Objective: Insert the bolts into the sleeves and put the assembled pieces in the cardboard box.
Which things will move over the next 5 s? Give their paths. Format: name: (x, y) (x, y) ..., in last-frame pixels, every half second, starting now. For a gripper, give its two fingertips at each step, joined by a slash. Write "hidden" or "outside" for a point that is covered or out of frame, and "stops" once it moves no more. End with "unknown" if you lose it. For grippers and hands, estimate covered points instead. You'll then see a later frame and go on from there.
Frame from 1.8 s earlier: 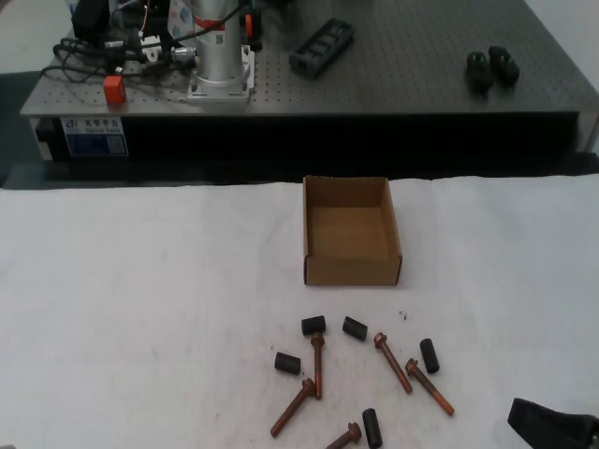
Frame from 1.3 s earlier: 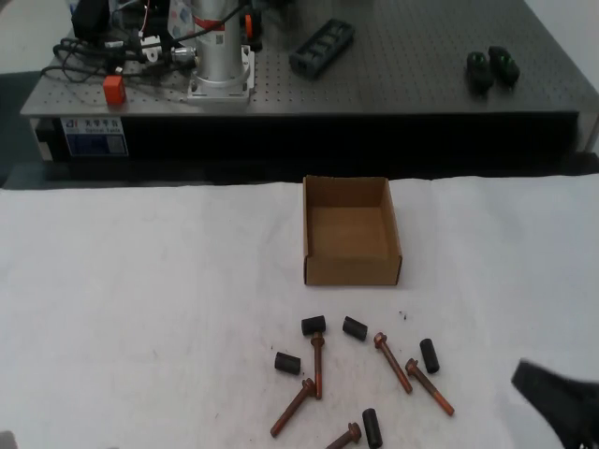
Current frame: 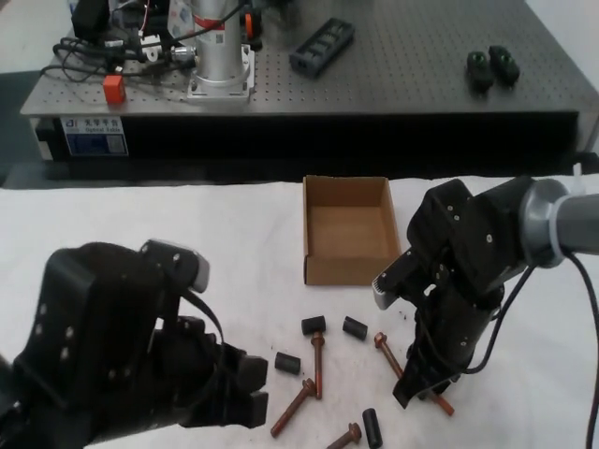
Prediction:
copper bolt: (430, 386) (449, 376) (468, 374) (484, 401) (482, 404) (463, 362) (397, 213) (365, 139) (343, 153) (321, 168) (315, 186)
black sleeve: (287, 363) (287, 363) (287, 363) (287, 363) (287, 363) hidden (319, 237) (337, 222) (327, 195) (317, 168) (316, 171)
left gripper: (243, 359)/(262, 376) (256, 349)/(274, 361) (268, 341)/(282, 352) (280, 342)/(277, 365) (287, 357)/(284, 379) (295, 333)/(294, 348) (318, 231)/(327, 244) (337, 213)/(347, 232) (327, 186)/(338, 202) (317, 160)/(329, 173) (314, 166)/(327, 175)
right gripper: (420, 395)/(444, 379) (439, 380)/(458, 370) (458, 372)/(473, 367) (471, 392)/(486, 385) (469, 393)/(484, 386) (450, 351)/(464, 345) (386, 201)/(399, 194) (361, 119)/(376, 113) (367, 130)/(383, 124) (374, 141)/(390, 134) (396, 195)/(415, 183)

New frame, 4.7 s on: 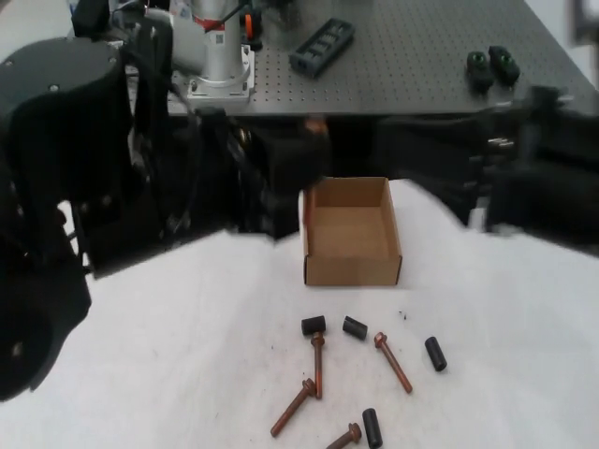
copper bolt: (312, 174) (317, 194) (322, 215) (325, 225) (326, 230) (328, 235) (339, 238) hidden hidden hidden hidden
black sleeve: (314, 157) (318, 181) (322, 205) (325, 218) (327, 224) (328, 230) (341, 234) hidden hidden hidden hidden
black sleeve: (435, 354) (435, 354) (435, 354) (435, 354) (435, 354) (435, 354) hidden (534, 352) (534, 351) (534, 349) (514, 338)
copper bolt: (318, 365) (318, 365) (318, 365) (318, 365) (318, 365) (318, 365) (318, 365) (318, 365) (320, 365) (322, 365) (335, 337)
left gripper: (314, 150)/(326, 161) (315, 176)/(328, 184) (317, 203)/(330, 207) (315, 213)/(331, 216) (311, 213)/(333, 215) (307, 212)/(335, 214) (298, 141)/(329, 151) (303, 222)/(333, 235) (311, 315)/(336, 324) (315, 347)/(332, 352) (330, 335)/(342, 337)
right gripper: (376, 146)/(393, 138) (409, 227)/(430, 212) (443, 309)/(466, 287) (451, 347)/(473, 326) (442, 357)/(461, 341) (433, 367)/(448, 357) (459, 329)/(475, 323) (498, 345)/(517, 338) (518, 365)/(537, 356) (518, 364)/(538, 354) (498, 353)/(517, 343)

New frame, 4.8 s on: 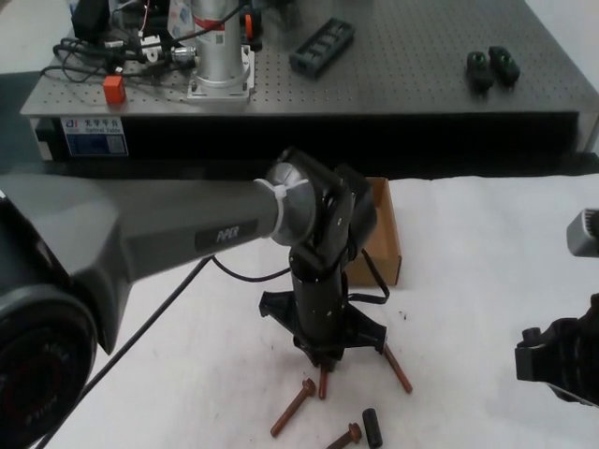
copper bolt: hidden hidden hidden (343, 239) (343, 239) (343, 239) (343, 239) (343, 239) (343, 239) (336, 239) (327, 238)
black sleeve: hidden hidden hidden (345, 236) (345, 236) (345, 236) (345, 236) (345, 236) (345, 236) (337, 234) (326, 232)
black sleeve: (534, 348) (483, 323) (431, 298) (400, 274) (400, 252) (402, 231) (405, 211) (390, 204) (372, 200) (373, 217) (379, 238)
copper bolt: (324, 366) (351, 295) (379, 223) (395, 176) (396, 166) (399, 160) (406, 160) (392, 179) (373, 203) (373, 224) (379, 244)
left gripper: (318, 367)/(330, 369) (347, 286)/(360, 291) (375, 206)/(389, 213) (392, 153)/(407, 161) (393, 140)/(408, 146) (396, 132)/(412, 137) (403, 132)/(420, 137) (362, 156)/(382, 155) (308, 186)/(334, 178) (297, 195)/(323, 187) (296, 199)/(322, 192)
right gripper: (518, 363)/(538, 354) (468, 337)/(486, 328) (418, 311)/(433, 302) (388, 287)/(402, 278) (388, 265)/(402, 256) (388, 243)/(403, 235) (391, 223)/(406, 215) (375, 211)/(393, 206) (356, 202)/(376, 200) (359, 199)/(381, 198) (368, 199)/(391, 197)

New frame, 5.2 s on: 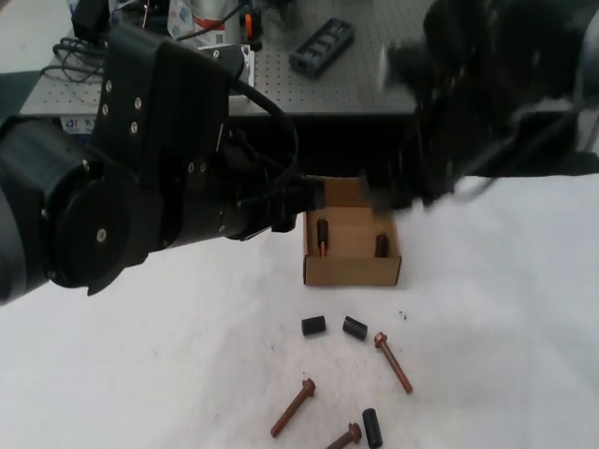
copper bolt: (393, 362) (393, 362) (419, 353) (477, 358) (524, 406) (532, 414) (531, 413) (529, 409) (519, 401) (493, 220) (450, 129)
black sleeve: (314, 326) (314, 326) (314, 326) (314, 326) (314, 326) (313, 324) (312, 322) hidden hidden (357, 220) (358, 218)
left gripper: (296, 201)/(322, 195) (294, 205)/(320, 200) (289, 271)/(314, 273) (294, 339)/(316, 341) (309, 317)/(327, 323) (309, 314)/(324, 324) (305, 316)/(318, 330) (309, 309)/(319, 323) (312, 295)/(322, 308) (341, 238)/(351, 253) (356, 210)/(366, 227)
right gripper: (372, 198)/(395, 196) (379, 342)/(401, 331) (411, 351)/(425, 345) (466, 351)/(481, 346) (510, 398)/(526, 391) (518, 406)/(535, 399) (517, 404)/(534, 398) (515, 400)/(532, 394) (505, 390)/(522, 383) (486, 205)/(502, 197) (446, 110)/(461, 102)

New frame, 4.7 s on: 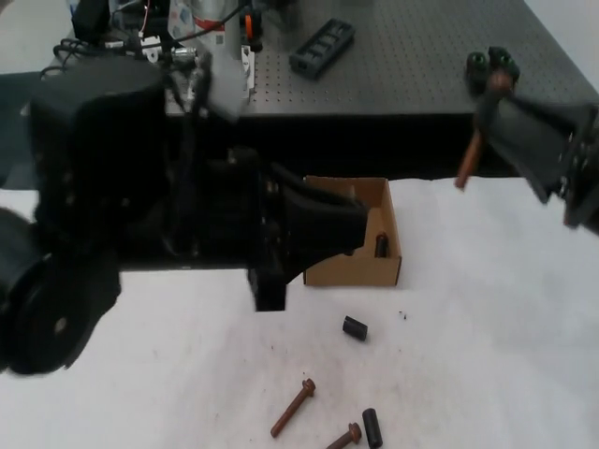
copper bolt: (481, 130) (430, 128) (378, 126) (374, 138) (339, 155) (341, 144) (343, 173) (343, 213) (343, 246) hidden hidden
black sleeve: (357, 220) (359, 217) (361, 215) (361, 205) (338, 156) (343, 131) (345, 162) (345, 206) (344, 241) hidden hidden
left gripper: (355, 210)/(365, 227) (357, 209)/(367, 226) (359, 208)/(370, 225) (359, 193)/(370, 210) (336, 147)/(349, 158) (338, 128)/(352, 132) (336, 158)/(353, 161) (332, 199)/(352, 201) (321, 230)/(344, 232) (285, 227)/(308, 226) (249, 224)/(272, 220)
right gripper: (477, 114)/(492, 105) (424, 108)/(440, 101) (372, 102)/(387, 96) (367, 117)/(382, 111) (400, 118)/(413, 108) (484, 235)/(493, 223) (493, 297)/(509, 280) (480, 340)/(506, 315) (461, 371)/(495, 341) (419, 361)/(445, 334) (377, 350)/(396, 328)

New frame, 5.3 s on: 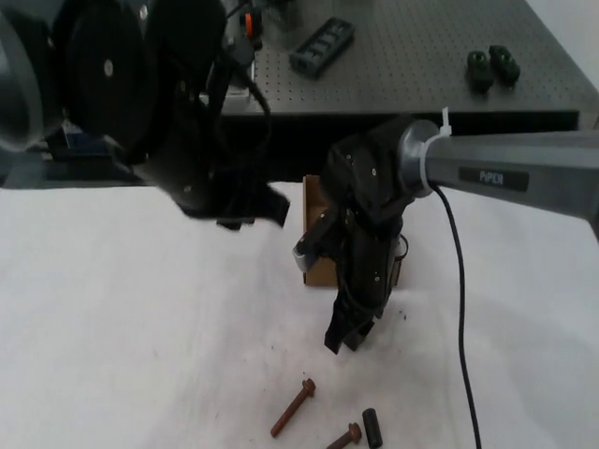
black sleeve: (355, 327) (420, 323) (484, 318) (537, 313) (539, 307) (490, 413) (375, 316) (373, 267) (375, 261) (399, 191) hidden
copper bolt: (294, 407) (294, 407) (294, 407) (294, 407) (295, 405) (351, 221) (367, 181) (373, 183) (376, 209) (399, 206) hidden
left gripper: (227, 223)/(251, 217) (249, 286)/(273, 287) (272, 350)/(295, 357) (289, 401)/(311, 414) (290, 407)/(300, 416) (345, 209)/(360, 217) (366, 159)/(382, 164) (373, 161)/(388, 166) (376, 192)/(393, 199) (363, 216)/(383, 209) (332, 249)/(358, 234)
right gripper: (352, 344)/(366, 324) (413, 339)/(429, 321) (475, 334)/(492, 318) (524, 329)/(542, 315) (526, 323)/(544, 309) (477, 427)/(491, 418) (361, 330)/(375, 321) (358, 283)/(373, 272) (358, 275)/(374, 266) (386, 195)/(405, 191) (353, 215)/(369, 213)

